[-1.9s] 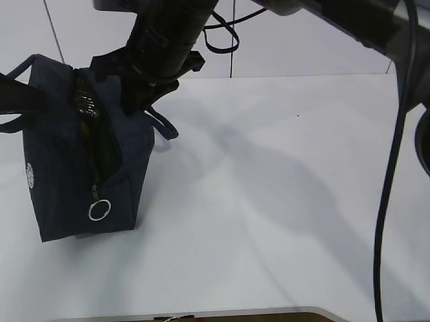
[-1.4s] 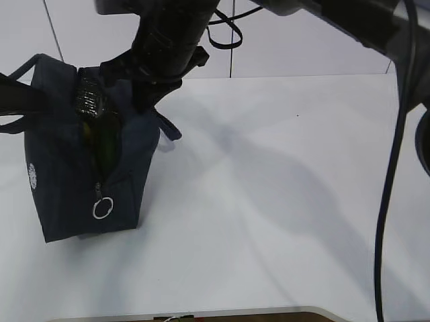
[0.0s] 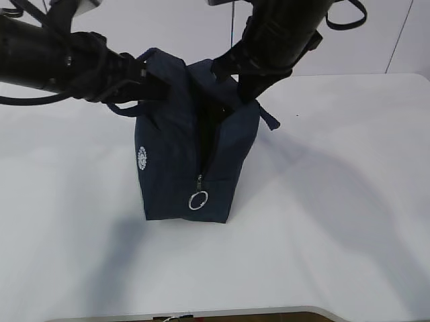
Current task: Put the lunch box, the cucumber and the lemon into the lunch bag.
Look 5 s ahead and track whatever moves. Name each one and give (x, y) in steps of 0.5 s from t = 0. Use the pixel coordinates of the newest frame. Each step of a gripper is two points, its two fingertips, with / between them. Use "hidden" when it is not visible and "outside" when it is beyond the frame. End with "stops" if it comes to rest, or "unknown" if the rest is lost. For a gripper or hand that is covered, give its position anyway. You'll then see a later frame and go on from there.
navy lunch bag: (193, 138) (213, 139) (232, 140) (229, 141) (226, 142) (223, 142) (222, 145) (226, 142) stops
robot's left gripper: (181, 95)/(182, 95) (213, 110)/(214, 110) (227, 107)/(227, 107) (227, 120)/(228, 120) (225, 121)/(226, 121) (219, 111)/(220, 112) (219, 115)/(220, 115) (217, 109)/(218, 109) (212, 109)/(213, 109) stops
robot's right gripper: (245, 98)/(246, 97) (248, 108)/(249, 107) (271, 92)/(272, 92) (264, 96)/(265, 96) (257, 98)/(259, 98) (252, 104)/(253, 104) (239, 106)/(261, 100) (251, 82)/(274, 75) (259, 120)/(278, 108) (244, 202)/(259, 184) (256, 209)/(272, 190)

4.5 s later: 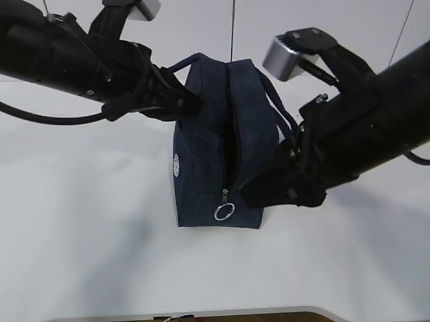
robot's right gripper: (244, 200)/(259, 183) (255, 208)/(272, 190) (263, 259)/(277, 234) (262, 262)/(276, 234) (256, 269)/(263, 237) (230, 252)/(238, 225) (231, 234)/(239, 210) (227, 221)/(236, 197) (213, 224)/(221, 201) (208, 236)/(217, 213) (206, 231)/(215, 208)

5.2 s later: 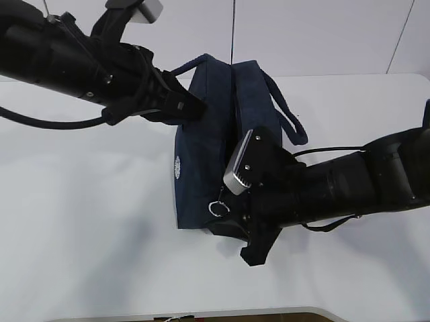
robot's left gripper: (216, 115)/(217, 115) (216, 115)/(217, 115) (216, 115)/(217, 115) (215, 113)/(216, 114) (215, 113)/(215, 113) (215, 113)/(215, 113) (215, 113)/(215, 113) (208, 111)/(226, 119) (182, 94)/(199, 112) (161, 125)/(175, 144) (162, 149)/(178, 166)
robot's right gripper: (207, 227)/(214, 210) (209, 224)/(213, 213) (213, 218)/(213, 218) (217, 209)/(217, 209) (223, 210)/(223, 209) (227, 225)/(227, 225) (230, 207)/(230, 207) (235, 215)/(235, 214) stops

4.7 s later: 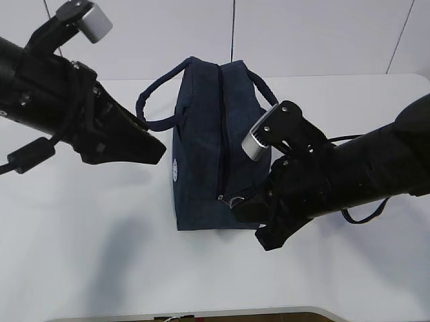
robot's left gripper: (157, 141)/(171, 160) (169, 160)/(185, 178) (189, 172)/(205, 194) (192, 182)/(204, 200) (198, 191)/(208, 204) (198, 177)/(213, 192) (204, 181)/(206, 182) stops
robot's right gripper: (234, 216)/(235, 216) (232, 220)/(232, 219) (231, 221)/(231, 221) (230, 223)/(231, 222) (230, 224)/(230, 223) (229, 225)/(229, 224) (229, 225)/(229, 225) (229, 218)/(229, 217) (223, 199)/(224, 199) (223, 185)/(223, 185) (217, 151)/(217, 151)

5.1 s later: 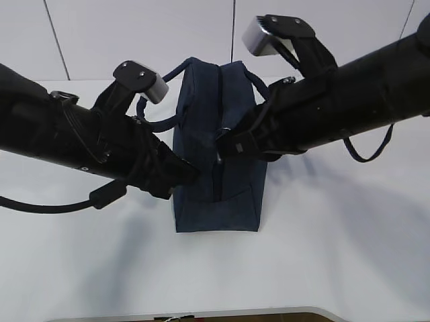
navy lunch bag: (219, 146) (220, 146) (221, 145) (222, 144) (219, 142) (220, 141) (221, 140) (222, 140) (223, 140) (205, 129) (182, 117)
robot's left gripper: (206, 180)/(206, 180) (206, 179)/(206, 179) (206, 179)/(206, 179) (206, 177)/(206, 177) (206, 176)/(206, 176) (205, 176)/(205, 176) (205, 176)/(205, 176) (205, 176)/(205, 176) (201, 171)/(201, 171) (170, 136)/(170, 136) (128, 100)/(128, 100)
robot's right gripper: (220, 148)/(220, 148) (226, 123)/(226, 123) (219, 102)/(220, 102) (239, 68)/(239, 68) (219, 47)/(219, 47) (225, 40)/(225, 40) (220, 39)/(220, 39) (229, 47)/(229, 47) (242, 67)/(243, 67) (259, 90)/(259, 90) (255, 60)/(255, 60)

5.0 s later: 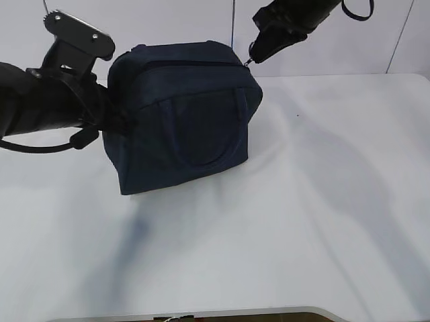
navy lunch bag: (180, 116) (188, 118) (198, 122) (210, 129) (209, 133) (206, 134) stops
robot's left gripper: (129, 100)/(129, 100) (127, 97)/(127, 97) (120, 89)/(138, 101) (148, 109)/(168, 132) (132, 98)/(151, 122) (105, 73)/(129, 96) (157, 49)/(173, 82) (210, 79)/(223, 110) (210, 86)/(222, 117) (210, 104)/(221, 134) (208, 114)/(210, 118)
robot's right gripper: (256, 61)/(256, 61) (253, 64)/(254, 64) (261, 49)/(261, 49) (266, 51)/(266, 51) (259, 50)/(260, 50) (259, 49)/(259, 49) (266, 51)/(266, 51) (266, 52)/(266, 52) (260, 60)/(260, 60) (260, 65)/(260, 65) (256, 65)/(256, 65)

